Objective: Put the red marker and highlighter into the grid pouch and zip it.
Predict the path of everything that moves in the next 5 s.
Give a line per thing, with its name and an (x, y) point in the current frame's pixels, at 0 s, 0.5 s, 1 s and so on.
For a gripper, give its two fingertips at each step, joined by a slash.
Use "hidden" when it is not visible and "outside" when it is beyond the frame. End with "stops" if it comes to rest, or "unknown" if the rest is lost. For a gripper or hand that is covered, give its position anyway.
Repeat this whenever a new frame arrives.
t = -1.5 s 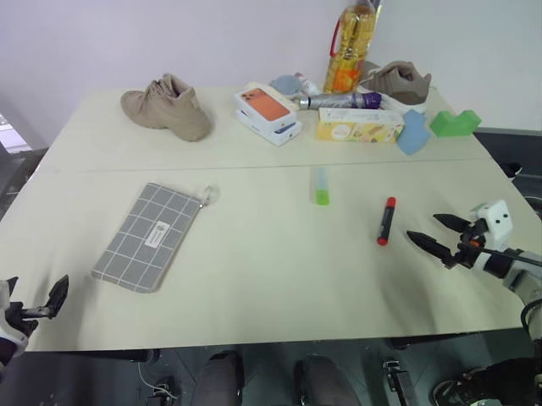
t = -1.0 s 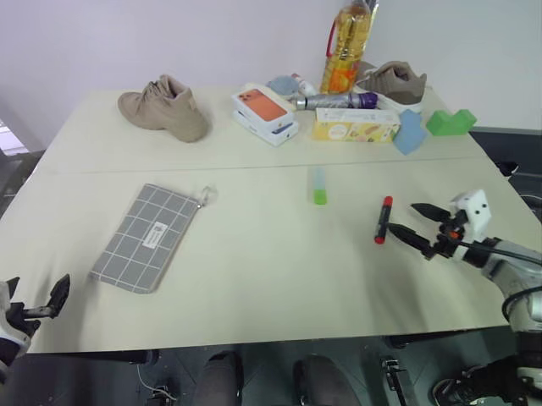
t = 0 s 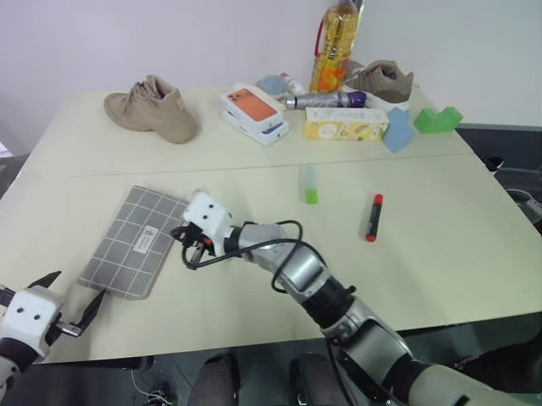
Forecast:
gray grid zipper pouch: (135, 242) (140, 239) (144, 237) (152, 231) (159, 220) (179, 205) (219, 194) (234, 198) (245, 198) (264, 193) (274, 188)
left gripper: (61, 271)/(105, 289) (77, 265)/(116, 287) (94, 258)/(127, 286) (114, 248)/(142, 278) (131, 238)/(151, 258) (155, 230)/(159, 236) (184, 217)/(188, 219) (198, 220)/(202, 222) (210, 219)/(214, 221) (231, 213)/(234, 215) (241, 207)/(245, 209)
right gripper: (169, 233)/(174, 230) (195, 233)/(198, 229) (220, 232)/(223, 229) (241, 232)/(244, 228) (243, 231)/(247, 228) (253, 222)/(261, 214) (268, 199)/(288, 183) (276, 179)/(293, 168) (272, 188)/(275, 185) (249, 216)/(251, 212) (243, 226)/(247, 222)

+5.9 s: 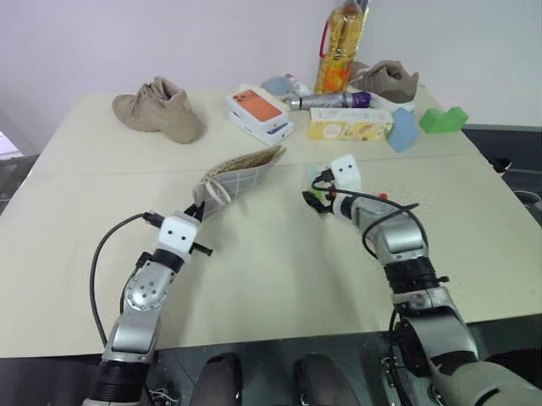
gray grid zipper pouch: (238, 178) (245, 179) (253, 181) (259, 182) (269, 201) (279, 220) (283, 217) (286, 206) (289, 195) (293, 198) (304, 210)
green highlighter: (313, 184) (314, 180) (313, 175) (314, 172) (308, 198) (303, 224) (302, 220) (302, 205) (302, 189) (307, 190) (318, 200)
red and black marker: (378, 217) (380, 218) (381, 218) (381, 218) (383, 219) (385, 220) (389, 223) (393, 226) (397, 229) (376, 220) (345, 224)
left gripper: (201, 201)/(205, 203) (210, 204)/(214, 206) (221, 207)/(224, 209) (229, 211)/(233, 213) (240, 230)/(242, 235) (251, 250)/(251, 257) (254, 247)/(253, 255) (252, 232)/(252, 239) (250, 218)/(252, 224) (254, 218)/(255, 225) (266, 227)/(266, 234)
right gripper: (302, 193)/(316, 178) (304, 190)/(316, 176) (309, 187)/(321, 174) (314, 186)/(326, 173) (310, 210)/(318, 195) (305, 233)/(311, 217) (320, 234)/(326, 218) (348, 228)/(354, 212) (375, 222)/(381, 207) (359, 216)/(366, 207) (327, 224)/(333, 217)

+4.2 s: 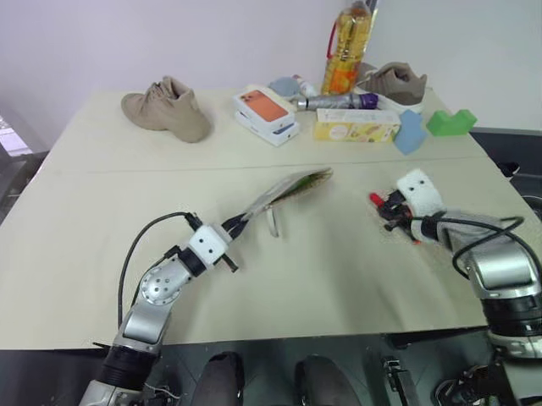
gray grid zipper pouch: (286, 191) (298, 203) (309, 215) (315, 219) (316, 195) (316, 173) (311, 179) (303, 184) (297, 194) (290, 208) (285, 220)
green highlighter: (301, 184) (312, 194) (323, 204) (328, 208) (324, 190) (321, 168) (320, 174) (316, 175) hidden hidden hidden
red and black marker: (395, 218) (364, 222) (333, 225) (316, 224) (310, 198) (310, 173) hidden hidden hidden hidden hidden
left gripper: (246, 213)/(249, 219) (259, 222)/(260, 229) (271, 231)/(270, 238) (273, 233)/(272, 240) (266, 208)/(270, 213) (269, 185)/(272, 191) (266, 186)/(267, 193) (263, 199)/(263, 207) (266, 219)/(267, 226) (265, 236)/(266, 242) (262, 250)/(263, 256)
right gripper: (378, 211)/(386, 200) (346, 219)/(353, 211) (315, 228)/(319, 221) (296, 230)/(310, 209) (290, 218)/(320, 178) (304, 213)/(318, 192) (311, 199)/(317, 190) (327, 191)/(329, 188) (332, 198)/(334, 194) (330, 204)/(332, 201) (346, 207)/(348, 204)

